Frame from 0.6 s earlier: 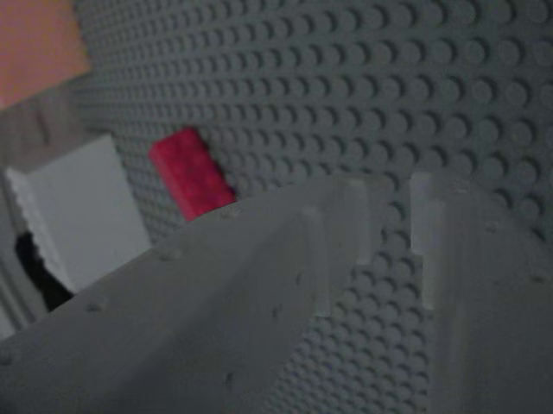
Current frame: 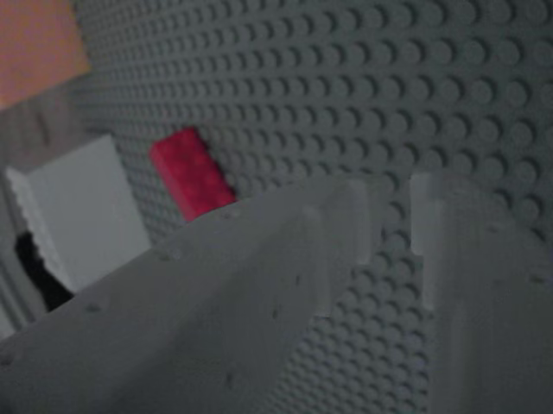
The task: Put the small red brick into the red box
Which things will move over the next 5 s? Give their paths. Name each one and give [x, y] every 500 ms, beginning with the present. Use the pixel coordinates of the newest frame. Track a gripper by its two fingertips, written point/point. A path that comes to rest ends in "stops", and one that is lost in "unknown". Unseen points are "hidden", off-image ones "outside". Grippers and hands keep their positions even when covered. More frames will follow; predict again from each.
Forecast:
small red brick: [194, 177] [205, 160] [216, 144] [250, 158] [285, 172] [317, 184] [340, 189] [363, 193] [363, 193] hidden hidden
gripper: [382, 205]/[412, 205] [308, 201]/[412, 204] [233, 197]/[412, 203] [239, 197]/[412, 203] [244, 197]/[412, 203] [255, 197]/[412, 204] [286, 201]/[413, 204] [317, 205]/[413, 205] [317, 205]/[413, 205] [334, 205]/[413, 205] [361, 205]/[412, 204]

